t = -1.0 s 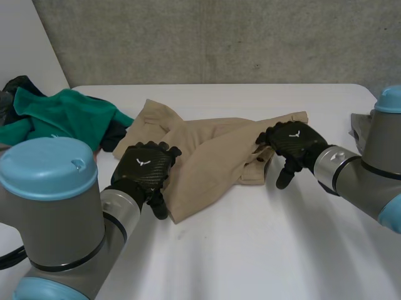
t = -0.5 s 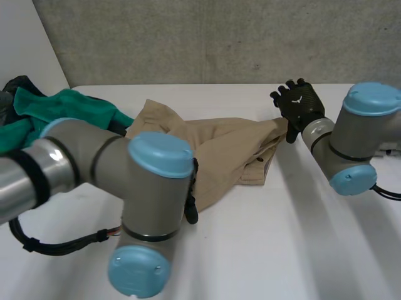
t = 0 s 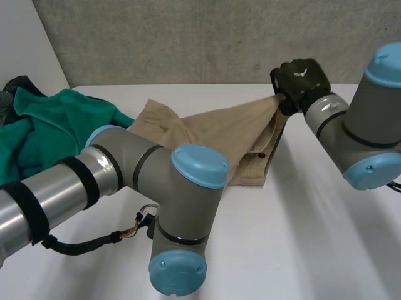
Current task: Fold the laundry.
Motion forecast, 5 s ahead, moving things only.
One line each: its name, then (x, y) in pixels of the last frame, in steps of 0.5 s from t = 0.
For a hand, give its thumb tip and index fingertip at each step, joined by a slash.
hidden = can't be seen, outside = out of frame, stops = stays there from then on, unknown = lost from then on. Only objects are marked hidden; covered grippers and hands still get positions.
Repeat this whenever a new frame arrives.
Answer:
khaki shorts: (207, 148) (220, 140) (202, 134) (197, 166) (198, 158) (191, 107) (180, 95) (197, 147) (204, 166) (204, 166) (202, 161)
left robot hand: (184, 211)/(188, 199) (165, 172)/(169, 149) (115, 107)/(119, 87) (128, 150)/(134, 123) (131, 156)/(140, 120) (121, 83)/(123, 58) outside (151, 73)/(154, 11) (126, 161)/(141, 104) (116, 231)/(138, 178) (131, 223)/(146, 195)
right robot hand: (283, 111)/(278, 94) (299, 97)/(294, 82) (302, 106)/(291, 86) (266, 146)/(254, 124) (263, 132)/(251, 109) (284, 82)/(273, 55) outside (277, 88)/(277, 29) (281, 154)/(263, 102) (278, 198)/(258, 173) (280, 167)/(269, 149)

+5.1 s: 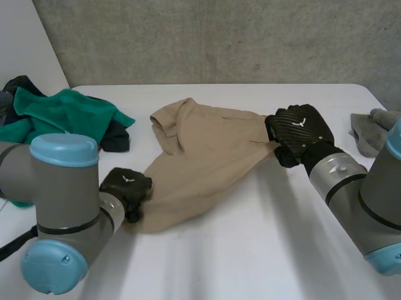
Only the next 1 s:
khaki shorts: (202, 160) (216, 197) (216, 78)
left robot hand: (135, 219)/(147, 198) (112, 233)/(145, 201) outside
right robot hand: (281, 159)/(271, 141) (305, 239)/(273, 211) outside

